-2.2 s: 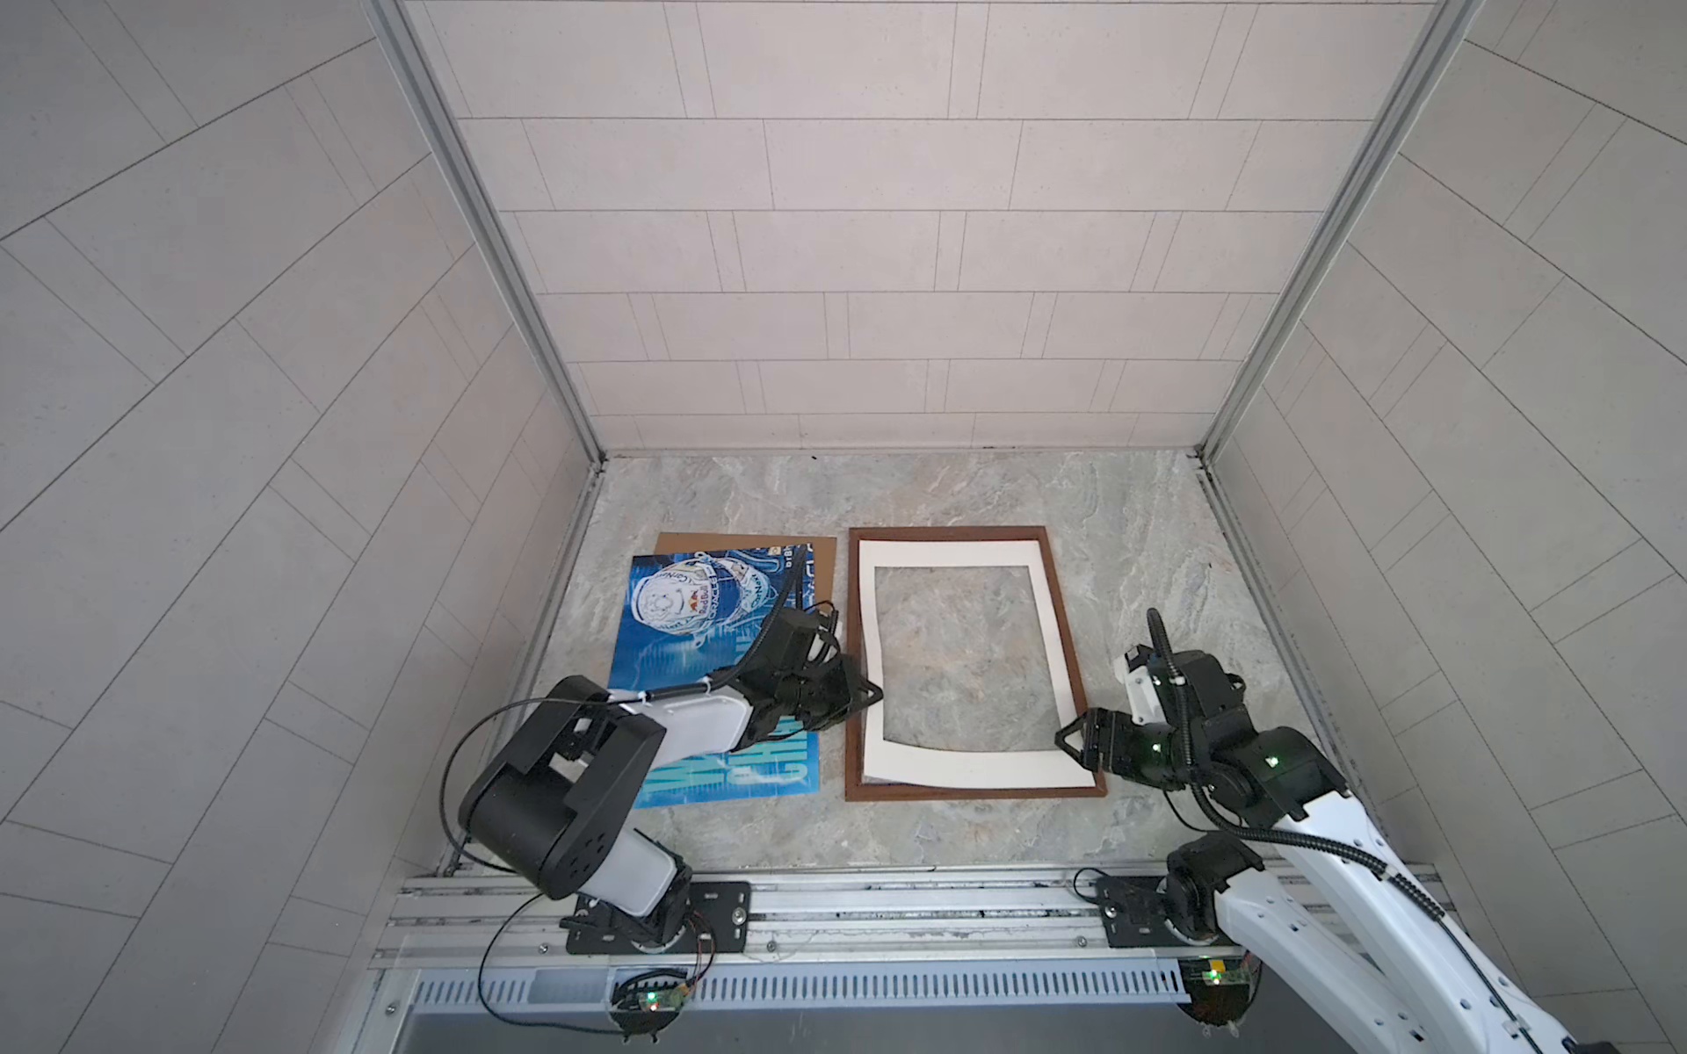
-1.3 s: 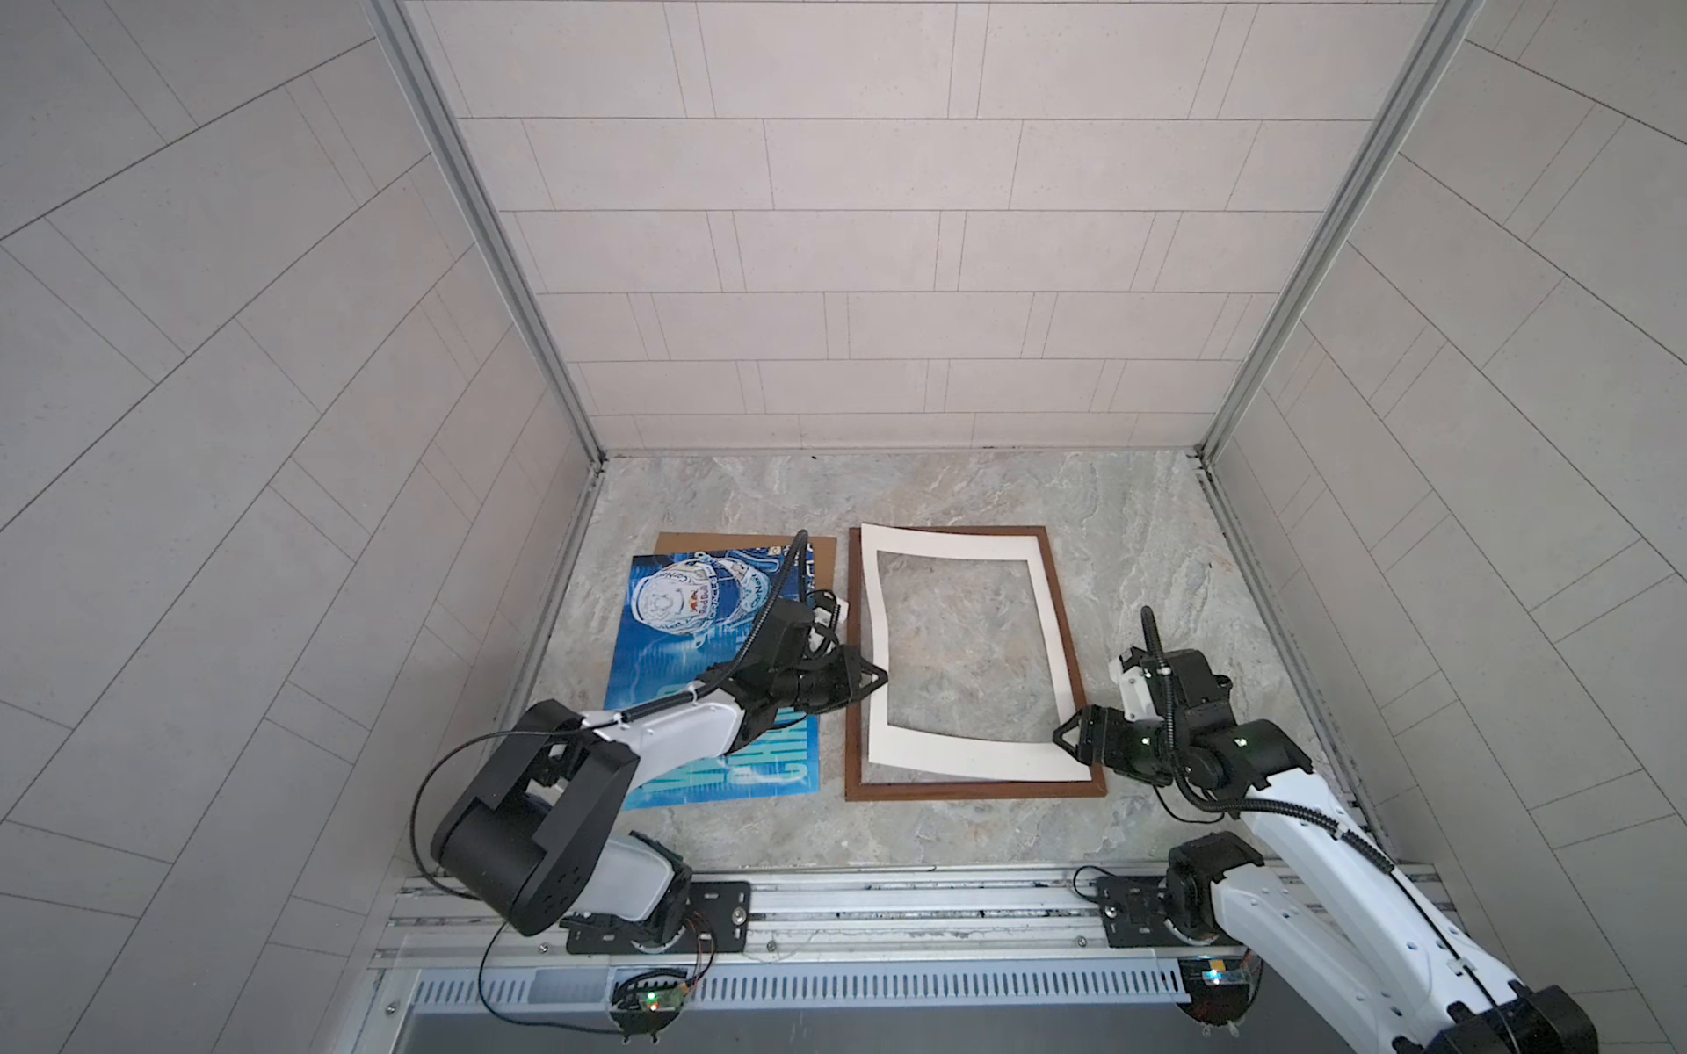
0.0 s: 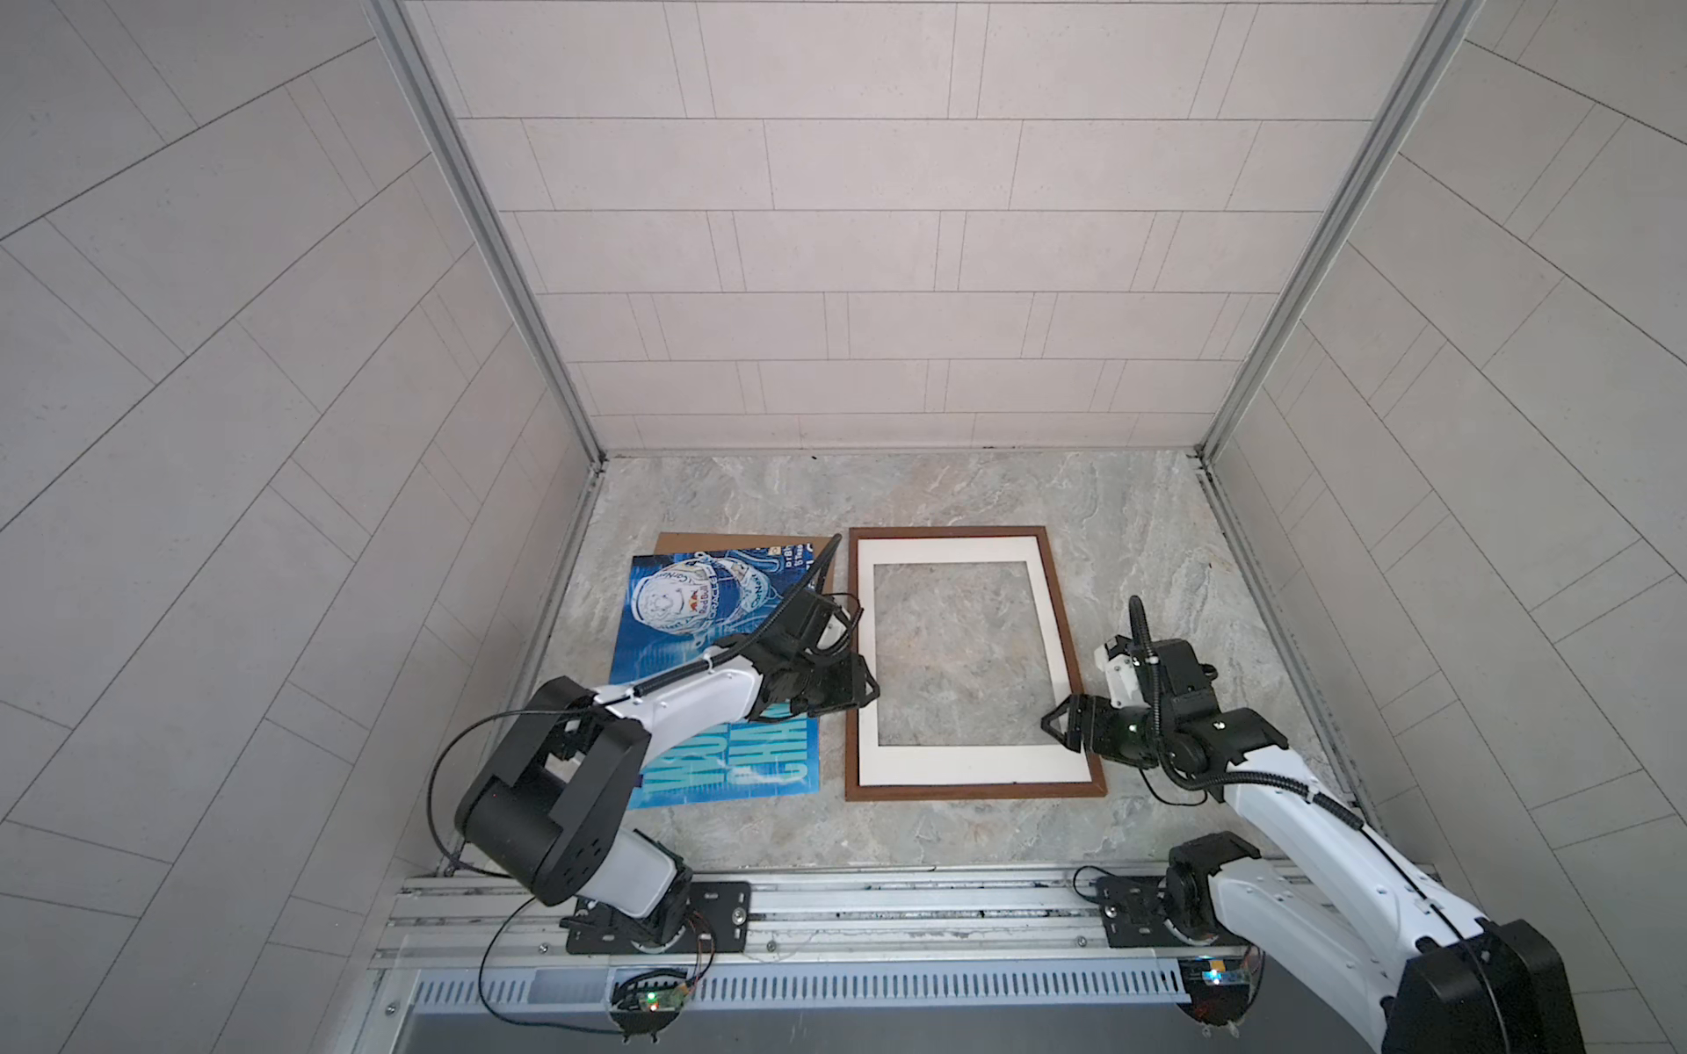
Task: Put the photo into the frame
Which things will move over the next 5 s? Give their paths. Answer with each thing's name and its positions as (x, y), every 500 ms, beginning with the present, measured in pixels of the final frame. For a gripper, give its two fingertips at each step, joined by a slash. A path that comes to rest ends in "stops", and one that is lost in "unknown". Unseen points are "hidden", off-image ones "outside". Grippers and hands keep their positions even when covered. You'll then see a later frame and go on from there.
left gripper: (878, 688)/(875, 698) (873, 709)/(867, 719) (883, 737)/(877, 747) (888, 756)/(883, 767) (884, 759)/(878, 769) (894, 793)/(886, 803) (898, 786)/(890, 797) (903, 780)/(895, 790) (877, 759)/(869, 769) (837, 730)/(829, 741) (796, 702)/(788, 713)
right gripper: (1041, 719)/(1041, 727) (1039, 714)/(1039, 722) (1035, 711)/(1035, 719) (1033, 709)/(1033, 717) (1033, 706)/(1033, 714) (1031, 706)/(1033, 714) (1031, 706)/(1032, 714) (1031, 706)/(1031, 714) (1031, 692)/(1032, 700) (1032, 670)/(1034, 679) (1033, 648)/(1035, 658)

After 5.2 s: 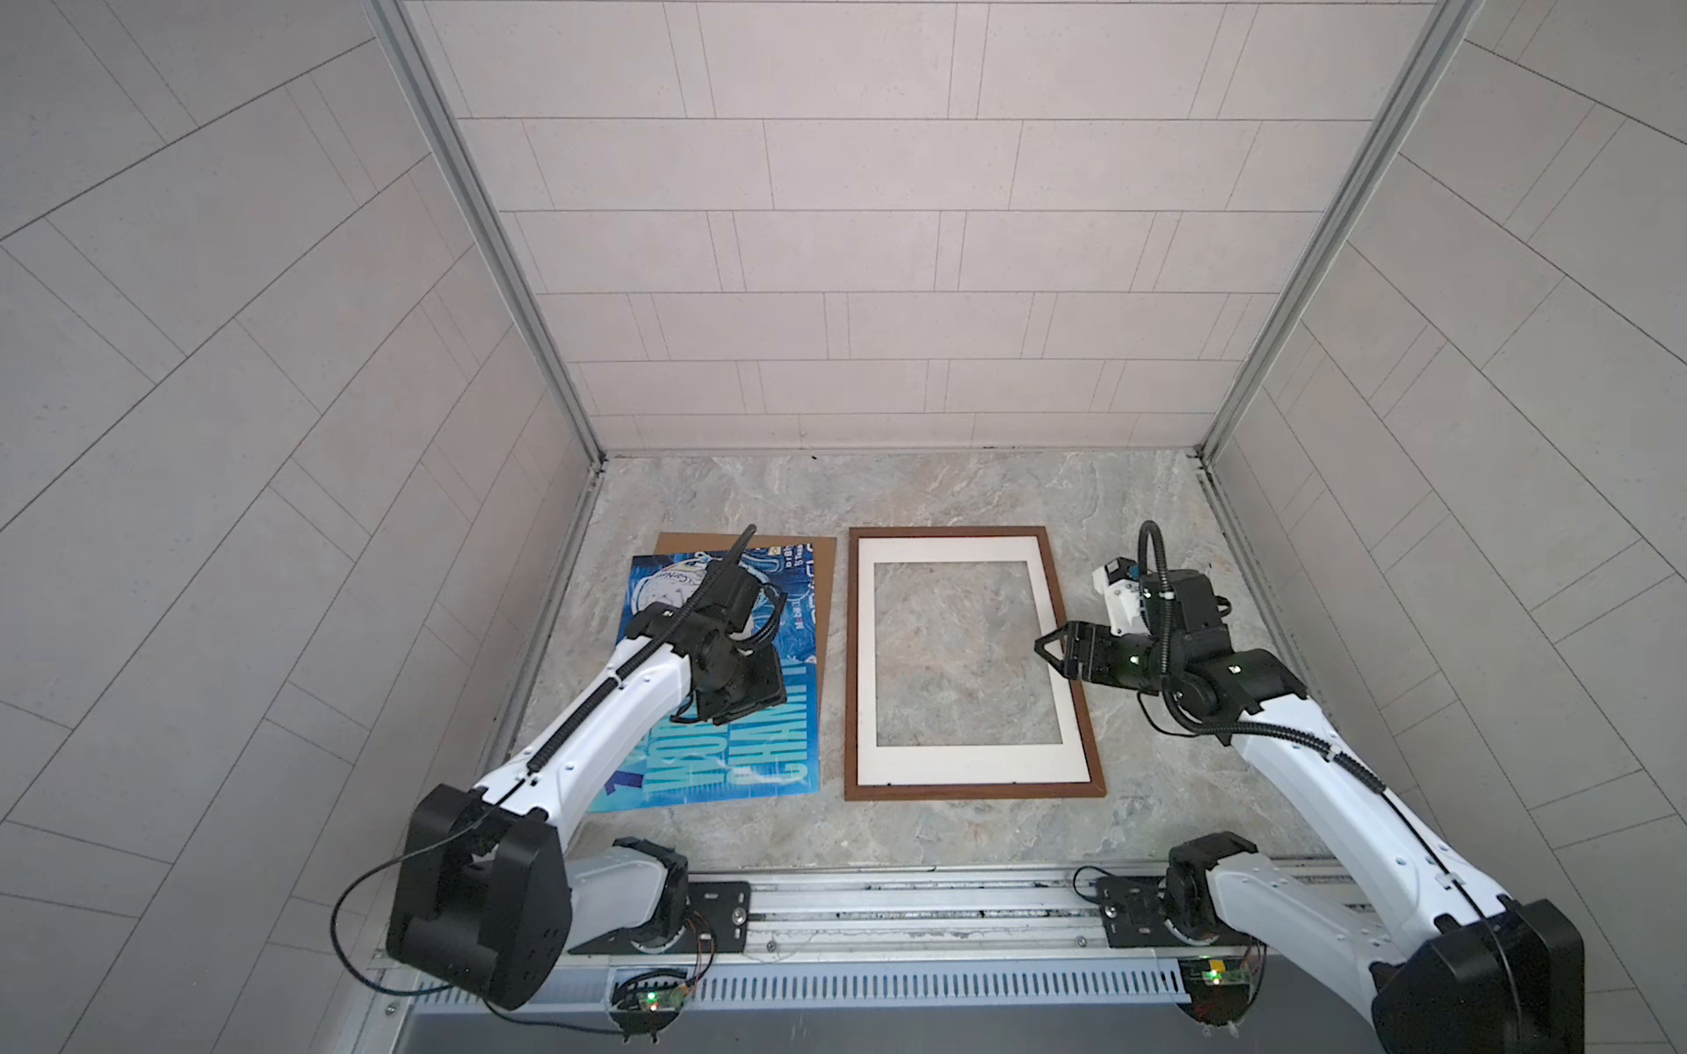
left gripper: (783, 693)/(775, 704) (758, 719)/(749, 732) (750, 737)/(739, 750) (752, 748)/(741, 761) (754, 759)/(743, 772) (758, 758)/(747, 771) (760, 756)/(750, 769) (762, 756)/(751, 769) (765, 755)/(754, 768) (763, 738)/(753, 751) (772, 683)/(764, 696)
right gripper: (1033, 640)/(1036, 651) (881, 702)/(883, 713) (808, 735)/(811, 745) (789, 747)/(792, 757) (770, 759)/(772, 769) (770, 755)/(772, 763) (769, 750)/(771, 759) (764, 749)/(767, 758) (773, 752)/(778, 760) (793, 742)/(799, 752) (822, 723)/(831, 742)

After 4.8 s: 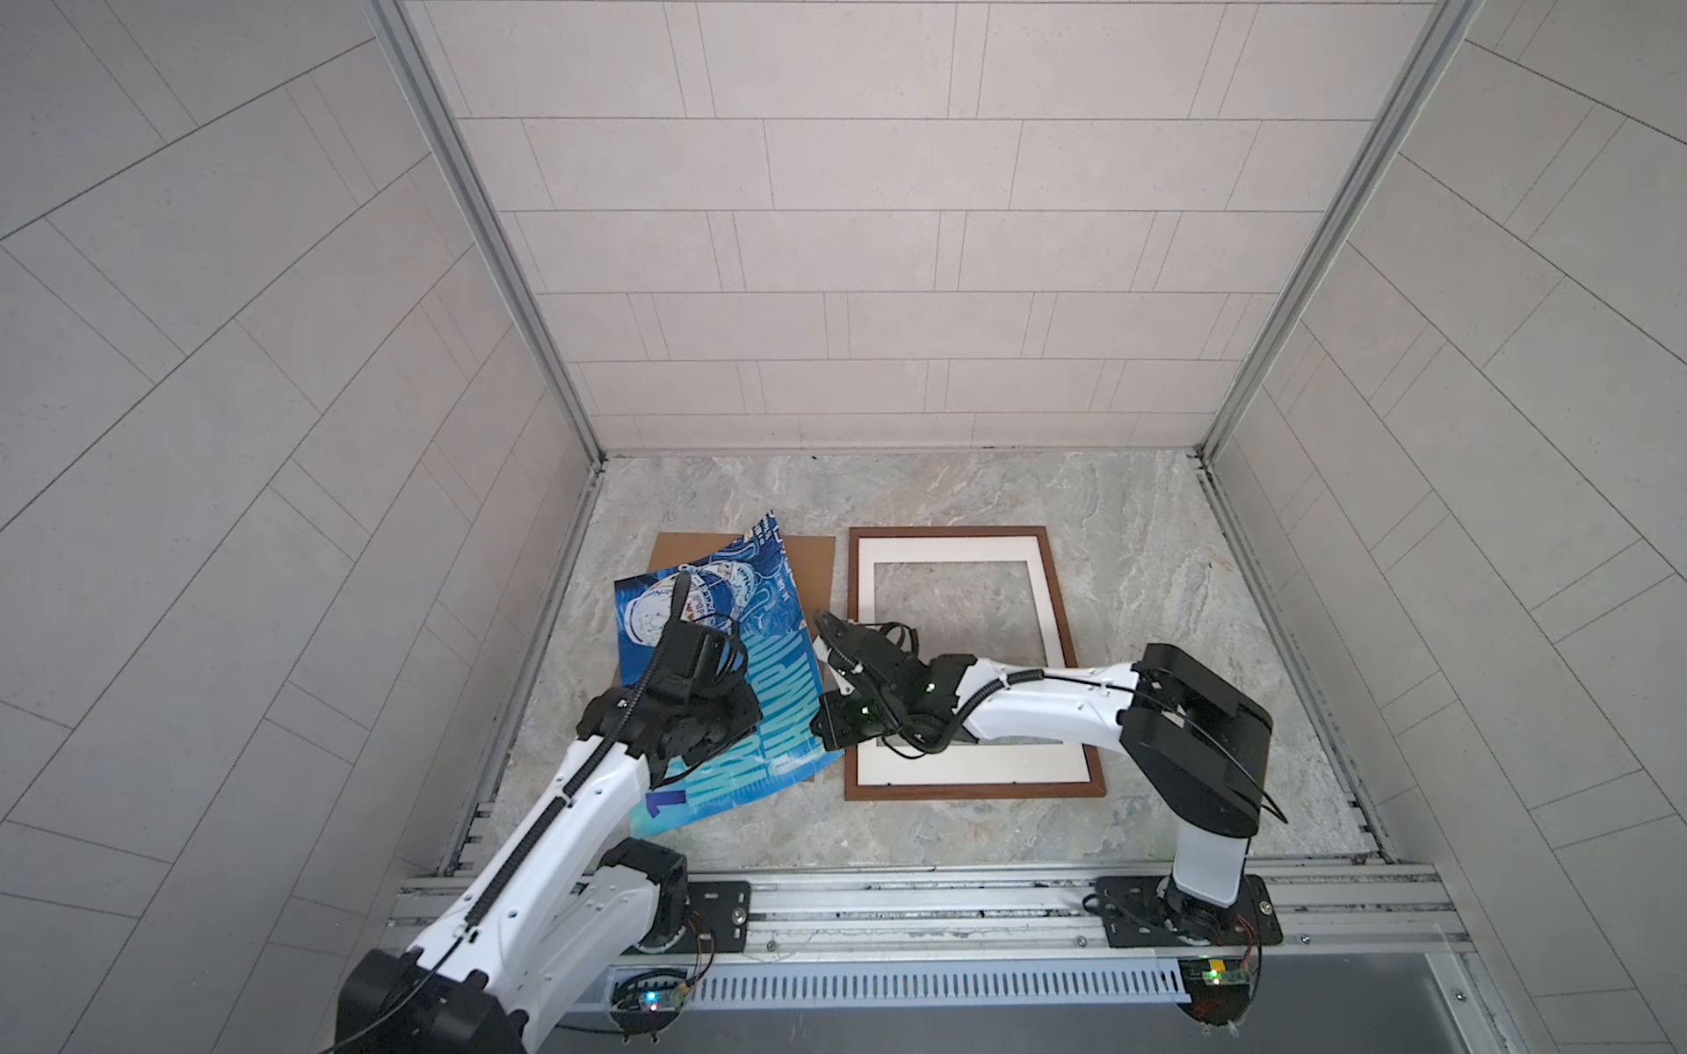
blue photo with white back: (717, 675) (737, 694) (742, 708) (733, 711) (738, 702) (752, 678) (921, 529) (1086, 490) (1007, 677) (985, 662) (970, 651)
left gripper: (756, 714)/(749, 727) (794, 637)/(786, 650) (814, 593)/(805, 606) (807, 596)/(797, 608) (797, 583)/(787, 596) (780, 557)/(769, 570) (934, 446)/(932, 455) (1023, 427)/(1023, 432) (933, 617)/(931, 624) (919, 605)/(917, 613) (904, 594)/(901, 602)
right gripper: (812, 725)/(820, 738) (837, 720)/(848, 748) (843, 723)/(859, 761) (827, 730)/(849, 770) (847, 696)/(865, 728) (909, 619)/(913, 632) (1050, 613)/(1055, 624) (1192, 617)/(1194, 630) (1176, 638)/(1186, 664) (1121, 648)/(1131, 665) (1086, 658)/(1094, 670)

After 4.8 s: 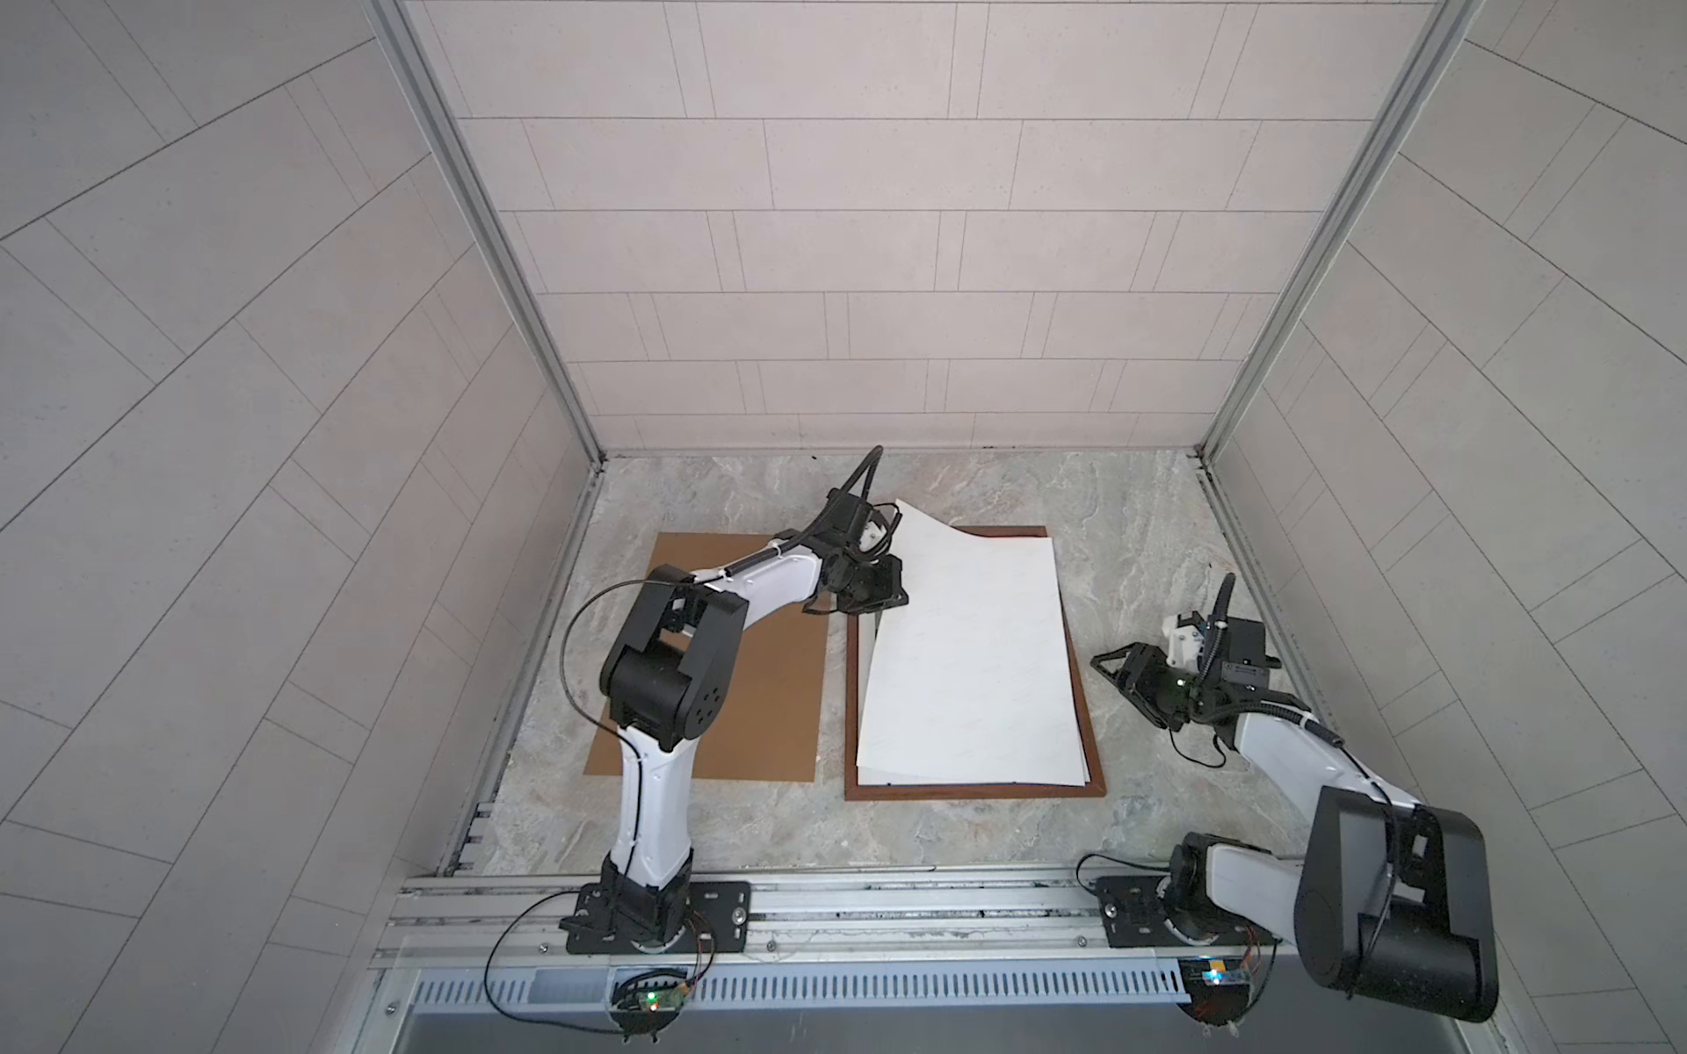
left gripper: (907, 596)/(904, 603) (899, 593)/(896, 601) (896, 598)/(893, 606) (892, 604)/(890, 612) (893, 606)/(890, 614) (897, 606)/(893, 614) (897, 612)/(892, 620) (886, 614)/(883, 624) (831, 610)/(826, 620) (748, 602)/(741, 613) (682, 592)/(674, 603)
right gripper: (1091, 656)/(1099, 669) (1078, 661)/(1086, 672) (1075, 662)/(1083, 673) (1072, 664)/(1079, 674) (1069, 665)/(1076, 675) (1066, 666)/(1072, 675) (1063, 669)/(1070, 675) (1062, 667)/(1070, 675) (1067, 649)/(1075, 659) (981, 618)/(983, 629) (812, 622)/(816, 632)

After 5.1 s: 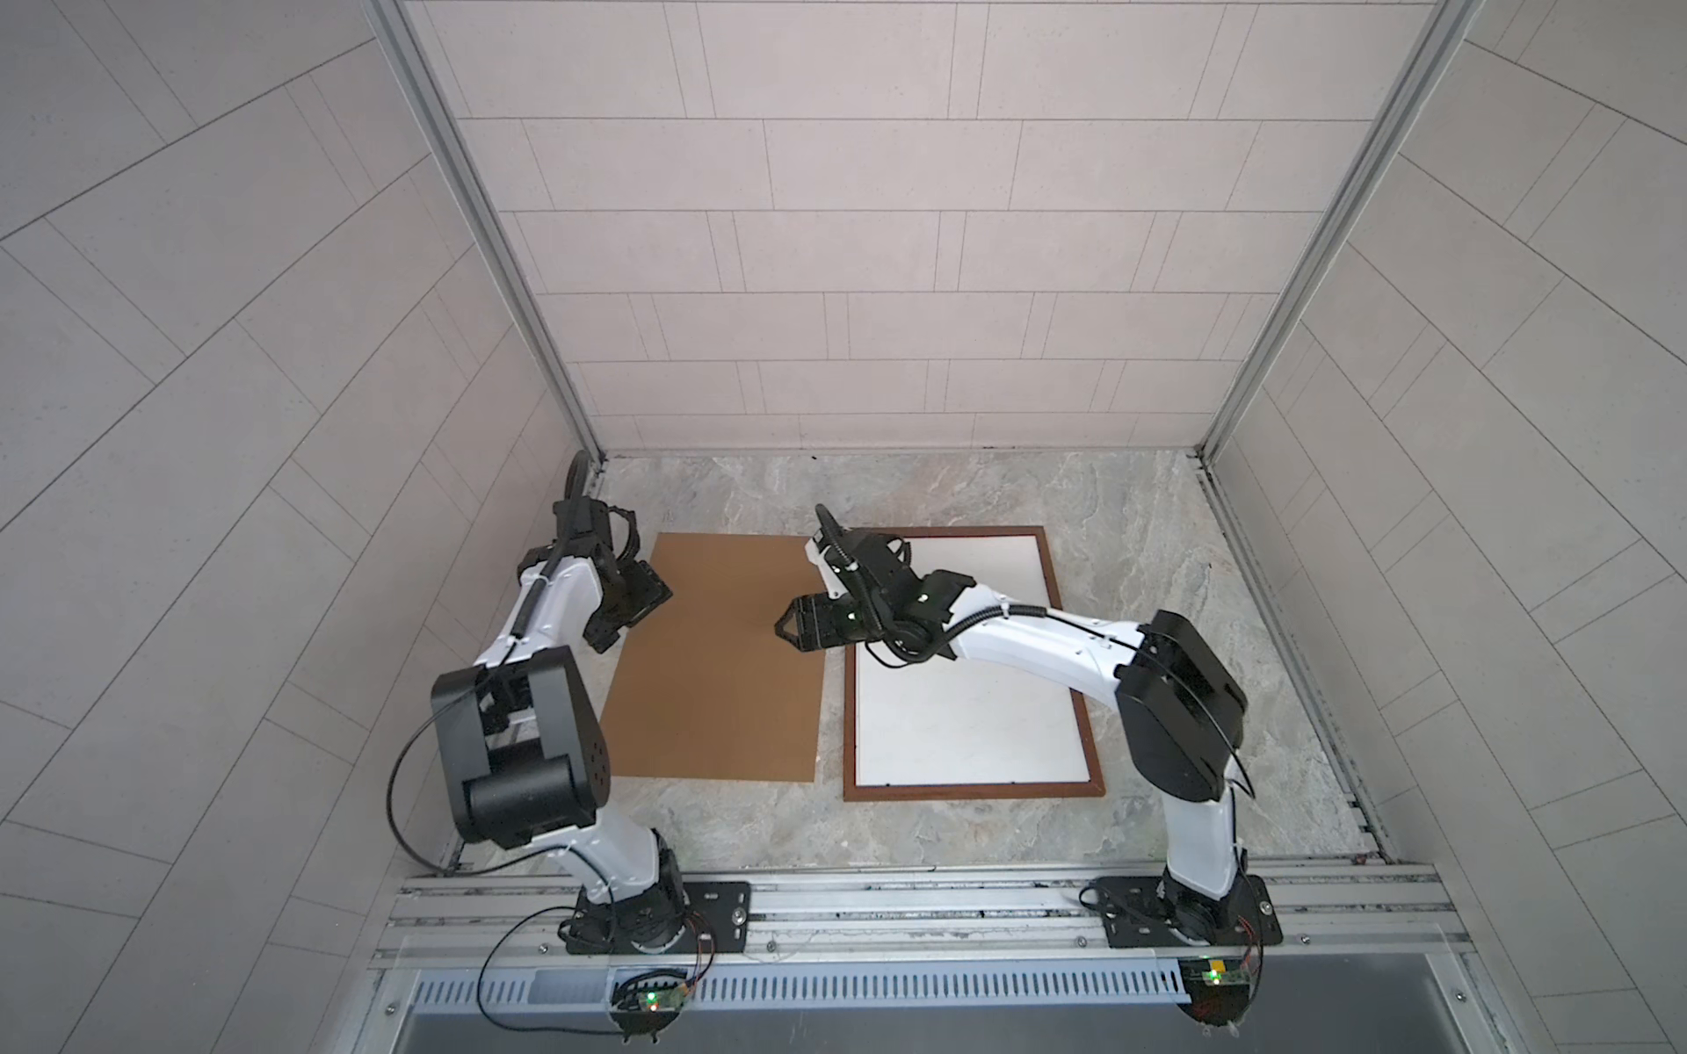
brown backing board: (725, 648) (725, 648) (725, 648) (725, 648) (725, 646) (730, 647) (741, 653) (757, 674) stops
left gripper: (670, 590)/(662, 601) (662, 593)/(654, 603) (664, 593)/(656, 603) (662, 590)/(654, 601) (659, 597)/(654, 605) (660, 607)/(655, 615) (667, 623)/(660, 633) (676, 644)/(668, 655) (686, 660)/(678, 669) stops
right gripper: (775, 624)/(780, 635) (762, 630)/(770, 643) (778, 648)/(785, 664) (772, 643)/(780, 659) (776, 627)/(783, 639) (783, 616)/(788, 624) (794, 611)/(801, 621) (815, 629)/(822, 638) (831, 648)/(839, 656) stops

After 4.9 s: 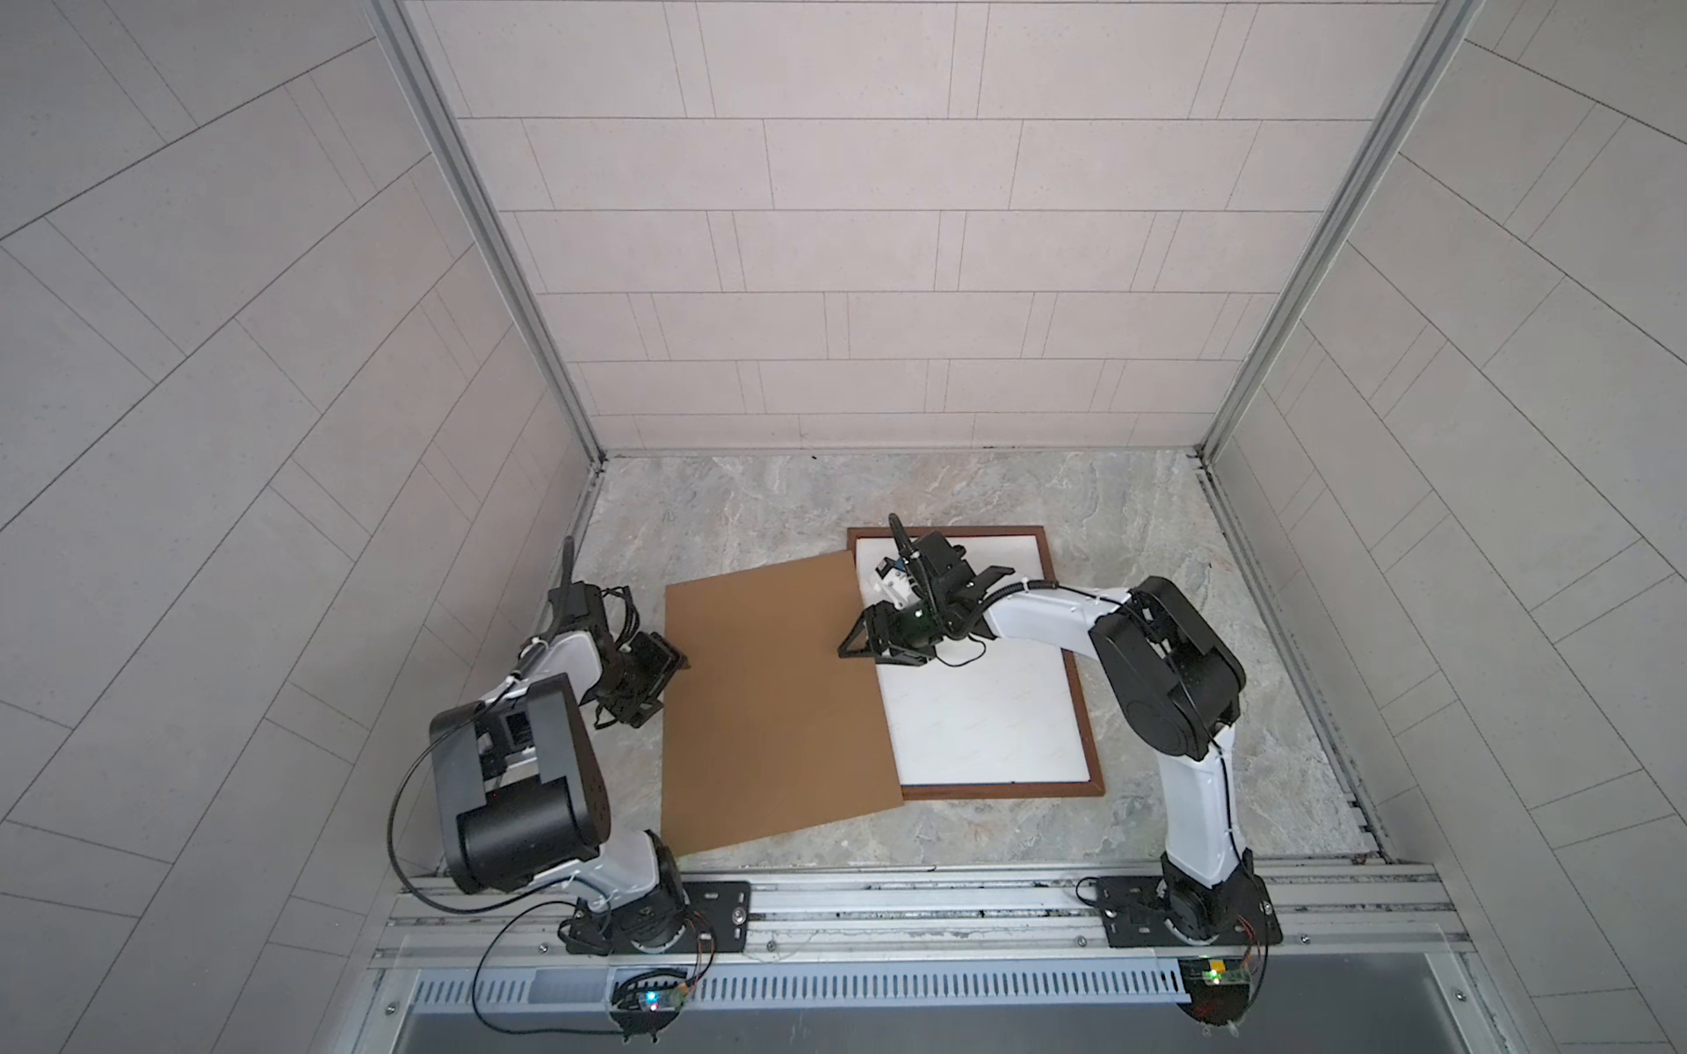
brown backing board: (767, 685) (765, 670) (764, 671) (764, 672) (815, 610) (847, 594) (860, 608) (876, 614) (881, 603) (886, 603) (901, 603)
left gripper: (688, 659)/(683, 669) (701, 659)/(683, 693) (710, 657)/(687, 698) (712, 656)/(690, 696) (710, 612)/(691, 653) (734, 565)/(717, 607) (774, 567)/(769, 577) (792, 588)/(789, 596) (797, 588)/(794, 596) (804, 586)/(801, 594) (829, 581)/(828, 588)
right gripper: (838, 648)/(843, 656) (814, 617)/(817, 625) (813, 626)/(816, 634) (819, 636)/(821, 644) (881, 587)/(882, 595) (922, 574)/(923, 582) (938, 587)/(938, 594) (958, 589)/(960, 597) (963, 573)/(965, 582) (978, 571)/(981, 581) (1046, 580)/(1048, 588)

